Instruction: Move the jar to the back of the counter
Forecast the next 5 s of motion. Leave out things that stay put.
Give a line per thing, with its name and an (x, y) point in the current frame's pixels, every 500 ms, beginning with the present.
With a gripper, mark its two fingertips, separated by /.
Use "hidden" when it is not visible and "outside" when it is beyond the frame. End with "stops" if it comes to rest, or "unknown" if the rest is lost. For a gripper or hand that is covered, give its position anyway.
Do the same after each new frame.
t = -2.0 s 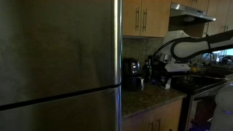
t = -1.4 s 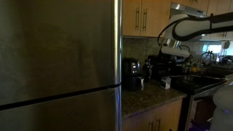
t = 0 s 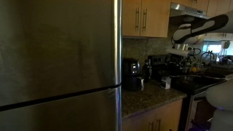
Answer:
gripper: (178, 71)/(167, 67) (174, 71)/(166, 67) (170, 73)/(164, 69) (164, 73)/(162, 70) (164, 71)/(163, 68) (166, 74)/(167, 72) (166, 74)/(167, 72) (168, 71)/(169, 69) (166, 75)/(167, 74) (166, 77)/(167, 75) (166, 77)/(166, 75)

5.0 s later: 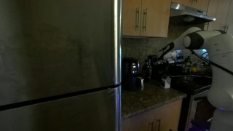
small jar with white label: (166, 82) (166, 80) (165, 73) (157, 86) stops
gripper: (166, 77)/(166, 75) (166, 76)/(166, 74) (167, 65)/(165, 63) (165, 59)/(161, 58) (172, 63)/(167, 60) (168, 73)/(166, 71) (164, 77)/(164, 75) (156, 82)/(159, 81) (156, 84)/(160, 82) (156, 84)/(160, 82) (157, 87)/(161, 85)

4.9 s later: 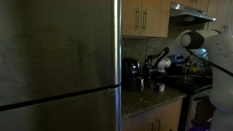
small jar with white label: (157, 86) (157, 85) (158, 78) (157, 78) (155, 79) (155, 78) (155, 72) (155, 73) (156, 71) (154, 74) (155, 75)
gripper: (156, 86)/(161, 84) (156, 87)/(159, 86) (157, 79)/(161, 78) (157, 80)/(160, 79) (154, 80)/(159, 80) (154, 79)/(158, 79) (154, 73)/(158, 72) (154, 75)/(158, 74) (155, 71)/(159, 70) (153, 75)/(157, 74) (153, 79)/(157, 78)

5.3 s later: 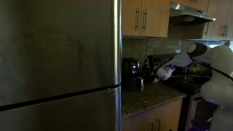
small jar with white label: (155, 76) (154, 76) (149, 75) hidden hidden hidden hidden hidden (150, 75) stops
gripper: (153, 78)/(157, 78) (153, 77)/(157, 77) (150, 76)/(154, 76) (148, 76)/(152, 76) (148, 76)/(152, 76) (150, 76)/(154, 75) (148, 75)/(153, 75) (148, 76)/(152, 75) (147, 79)/(152, 78) (149, 80)/(154, 79) (157, 79)/(162, 78)

